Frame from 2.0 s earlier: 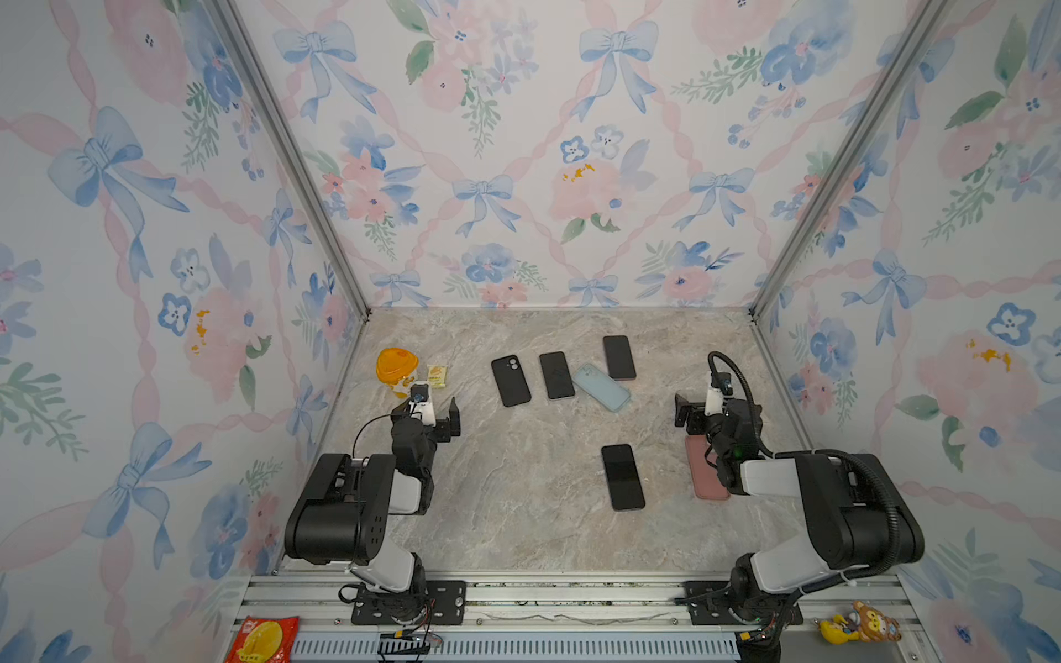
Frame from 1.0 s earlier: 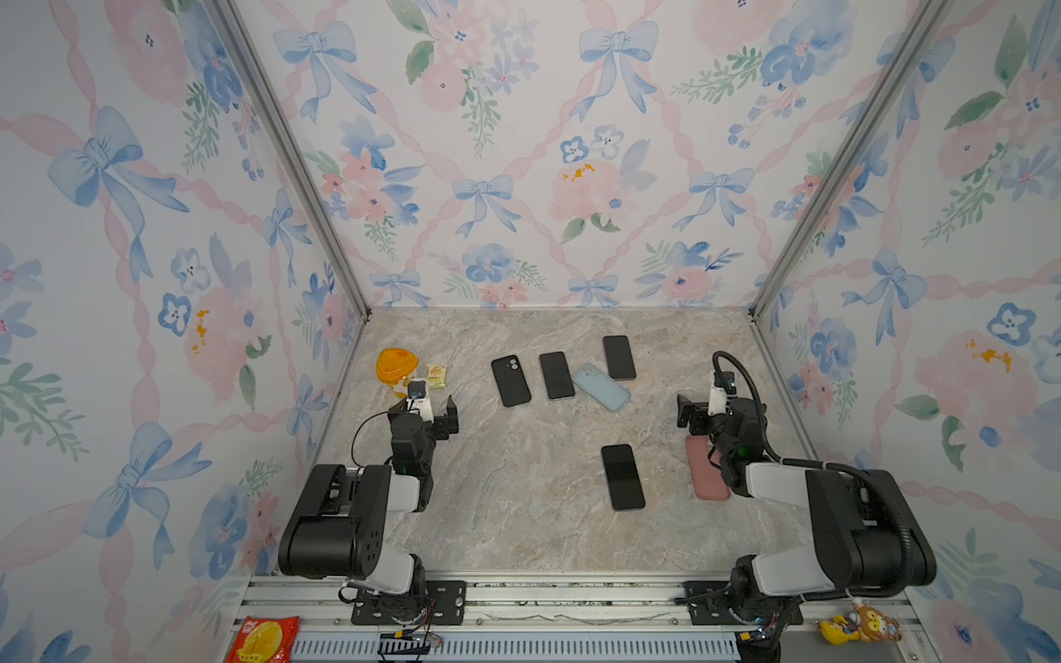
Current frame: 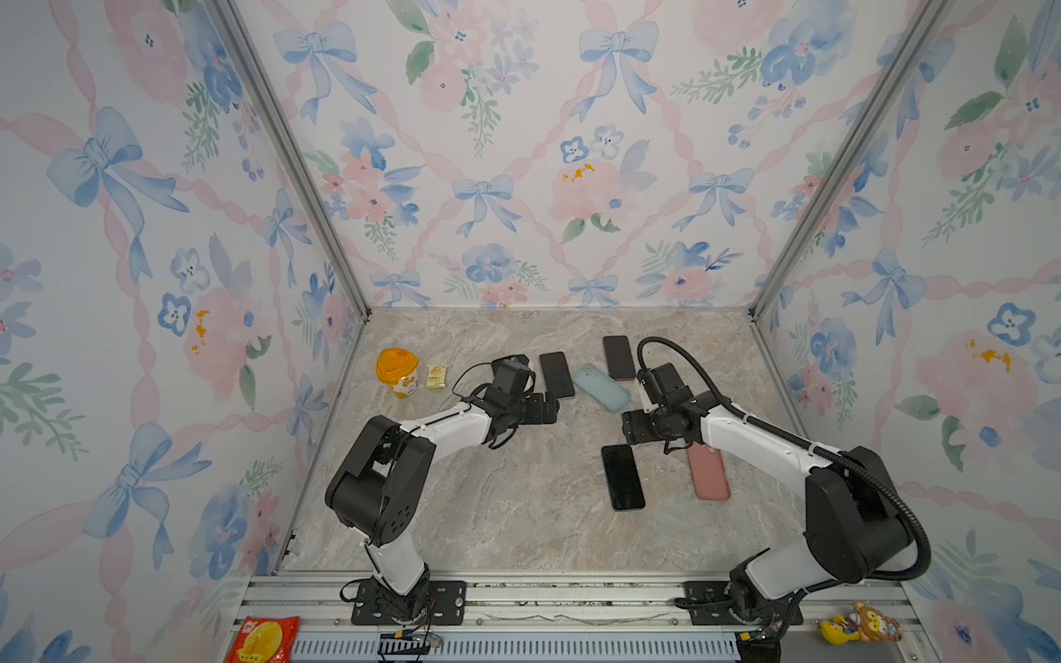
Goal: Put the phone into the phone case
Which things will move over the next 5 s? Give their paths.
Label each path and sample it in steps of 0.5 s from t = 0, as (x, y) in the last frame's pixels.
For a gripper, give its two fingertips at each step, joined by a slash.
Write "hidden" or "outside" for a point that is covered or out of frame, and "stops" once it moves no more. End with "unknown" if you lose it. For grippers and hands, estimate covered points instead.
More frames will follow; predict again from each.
pink phone case: (708, 467) (708, 467) (708, 467) (708, 469) (615, 459) (569, 474) stops
robot's left gripper: (524, 407)/(558, 406) (546, 422)/(580, 421) (546, 429)/(579, 428) (545, 432)/(578, 430) (515, 450)/(548, 443) (499, 462)/(532, 453) (515, 480)/(547, 473) (537, 494)/(567, 489) (541, 493)/(572, 489) (562, 461)/(591, 455) (594, 447)/(613, 440)
robot's right gripper: (625, 429)/(658, 425) (688, 467)/(706, 471) (688, 469)/(694, 470) (688, 466)/(688, 467) (597, 458)/(598, 458) (553, 476)/(554, 476) (566, 474)/(584, 471) (614, 487)/(648, 480) (608, 491)/(642, 485) (611, 490)/(640, 486) (613, 483)/(641, 481)

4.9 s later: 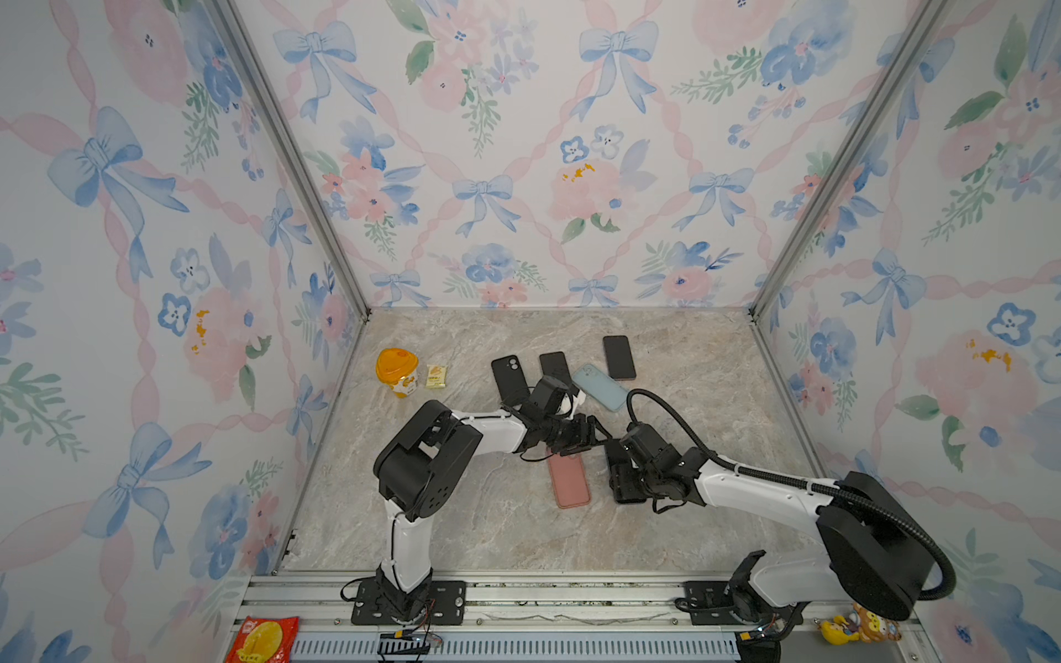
black phone: (623, 471) (624, 469) (625, 467) (628, 468) (629, 460) (627, 438) (624, 421) (622, 415) (620, 416) (622, 427) (622, 440)
robot's left gripper: (592, 447)/(612, 440) (604, 449)/(616, 444) (610, 446)/(616, 443) (612, 446)/(614, 445) (619, 445)/(620, 444) (615, 426)/(616, 425) (603, 407)/(604, 406) (601, 403)/(601, 401) (599, 404)/(599, 403) (595, 412)/(598, 405) (558, 438)/(574, 425)
robot's right gripper: (613, 483)/(641, 482) (614, 481)/(640, 480) (612, 479)/(639, 478) (613, 479)/(639, 478) (626, 475)/(657, 477) (642, 461)/(668, 475) (644, 442)/(652, 460) (634, 430)/(637, 442) (640, 425)/(642, 432) (641, 428)/(641, 429) (643, 449)/(644, 451)

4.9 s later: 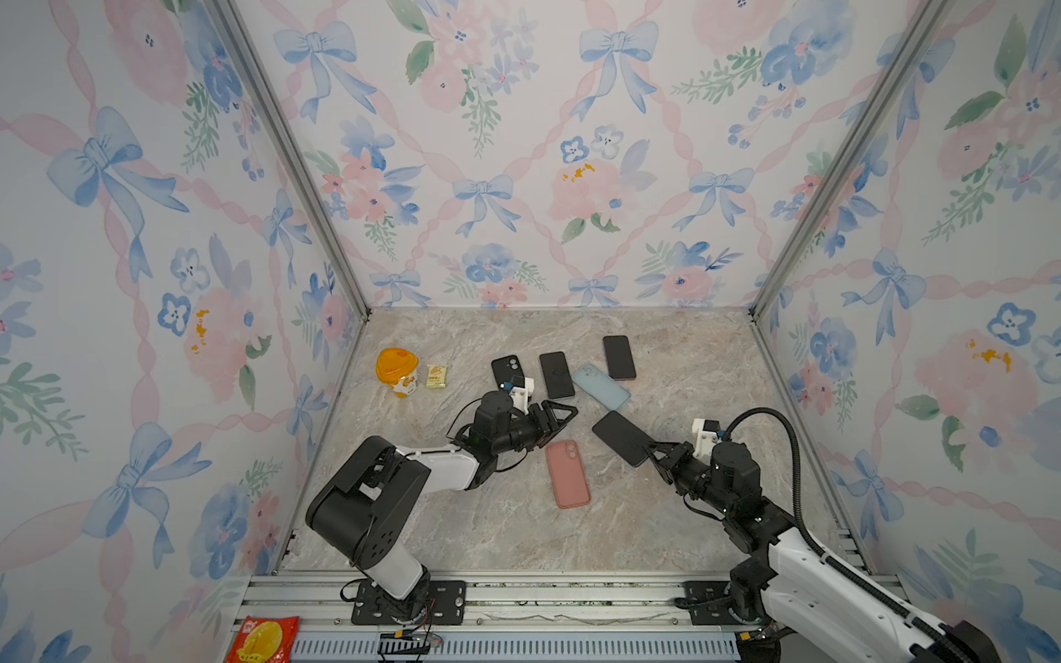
black phone: (623, 438) (618, 445) (624, 448) (629, 448) (615, 449) (601, 451) (595, 455) (591, 459) (587, 462) stops
robot's left gripper: (566, 423)/(577, 412) (550, 476)/(573, 464) (564, 498)/(586, 490) (591, 495)/(612, 488) (574, 480)/(596, 473) (545, 445)/(564, 437) (549, 452)/(566, 444) stops
robot's right gripper: (645, 443)/(645, 445) (637, 451)/(638, 453) (642, 449)/(644, 450) (652, 449)/(653, 451) (647, 451)/(649, 452) (624, 451)/(625, 453) (614, 452)/(615, 453) (613, 460)/(614, 462) (609, 460)/(610, 462) stops

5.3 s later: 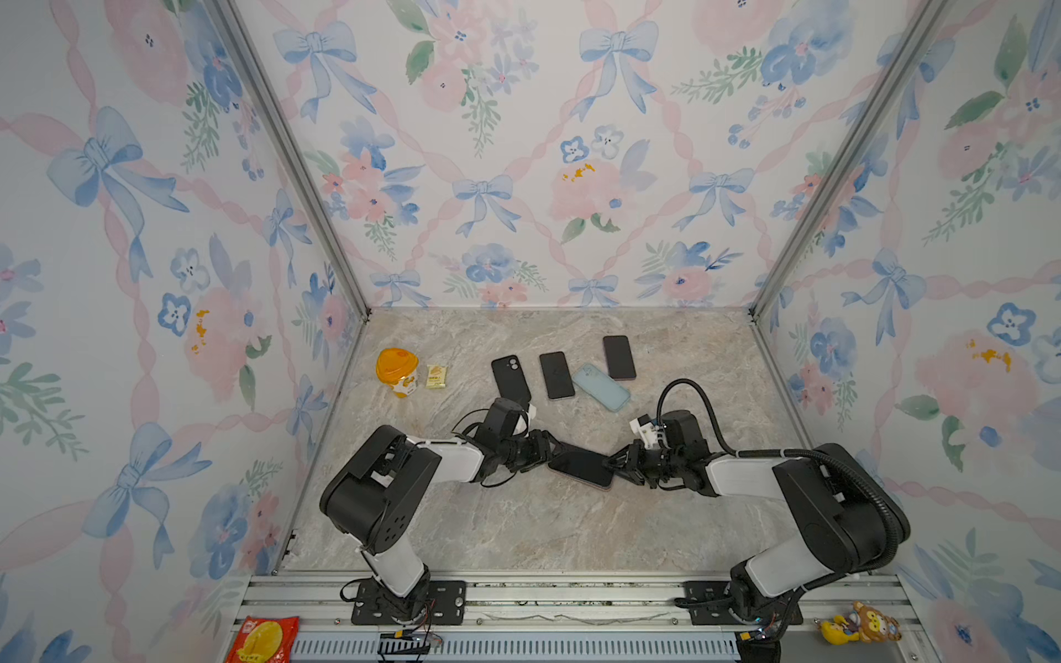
black phone: (582, 464) (584, 467) (586, 470) (586, 471) (589, 473) (598, 477) stops
pink phone case: (582, 466) (584, 469) (586, 471) (586, 472) (589, 474) (598, 478) stops
robot's left gripper: (550, 458)/(567, 451) (550, 462)/(568, 457) (548, 464)/(566, 461) (546, 463)/(565, 460) (549, 467)/(565, 464) (565, 485)/(577, 483) (555, 483)/(567, 481) (564, 482)/(574, 481) stops
robot's right gripper: (603, 465)/(606, 468) (599, 469)/(608, 475) (599, 472)/(619, 476) (601, 468)/(625, 470) (608, 482)/(630, 484) (613, 480)/(632, 483) (636, 485)/(648, 486) (630, 485)/(635, 486) stops

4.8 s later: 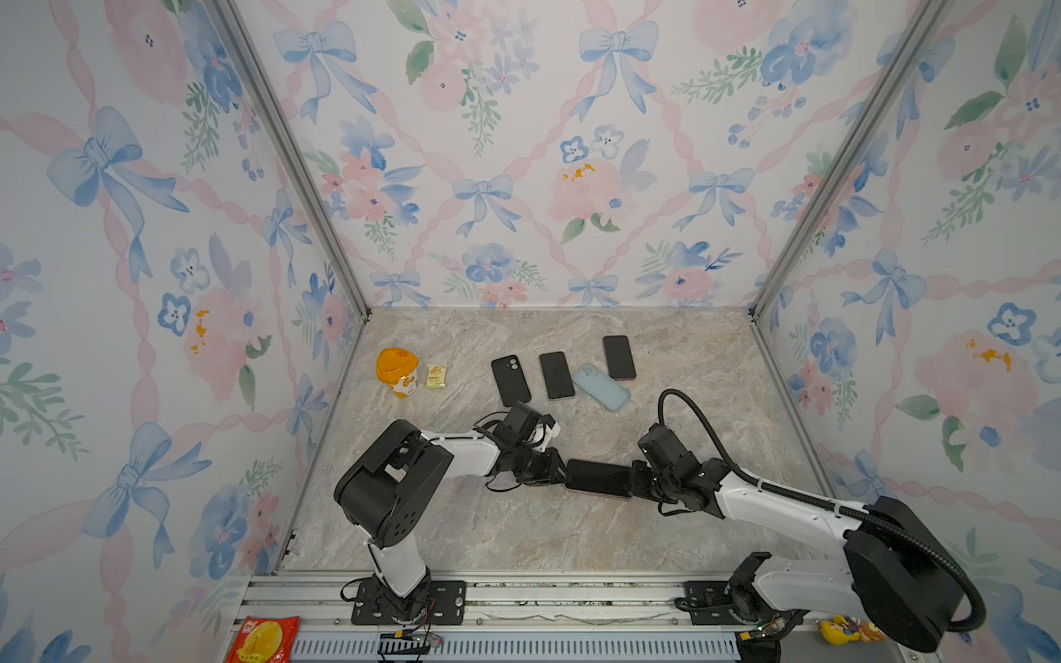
robot's left gripper: (566, 481)/(572, 480) (563, 480)/(572, 479) (552, 484)/(570, 483) (571, 499)/(588, 498) (573, 483)/(587, 481) (577, 466)/(591, 465) (573, 479)/(587, 475) stops
robot's right gripper: (627, 483)/(630, 484) (627, 481)/(632, 482) (624, 470)/(640, 470) (611, 471)/(629, 468) (611, 481)/(626, 479) (604, 491)/(619, 490) (619, 486)/(628, 487) stops

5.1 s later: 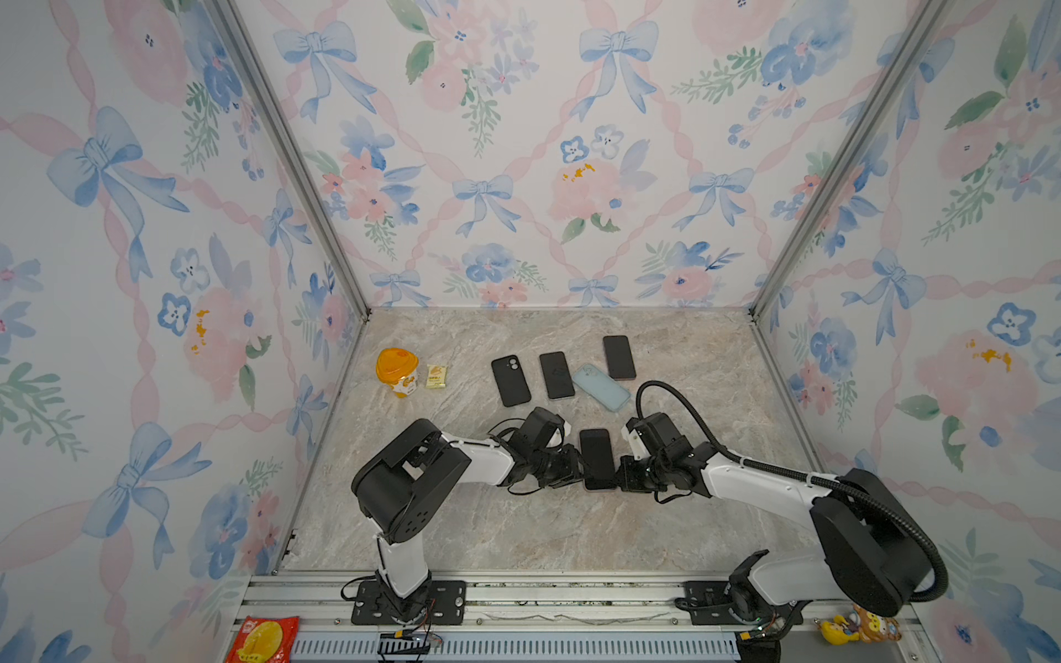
robot's left gripper: (584, 478)/(594, 474) (583, 477)/(594, 474) (581, 478)/(593, 475) (583, 478)/(595, 475) (573, 465)/(586, 462) (575, 448)/(587, 444) (582, 450)/(594, 446) (583, 450)/(591, 448) (586, 454)/(589, 453) (571, 457)/(580, 454) (553, 460)/(570, 456)
robot's right gripper: (612, 483)/(616, 483) (613, 479)/(619, 480) (610, 479)/(620, 480) (609, 479)/(616, 480) (620, 456)/(631, 458) (604, 443)/(615, 444) (602, 440)/(610, 441) (605, 435)/(609, 435) (604, 431)/(608, 432) (603, 441)/(617, 440) (594, 464)/(625, 453)

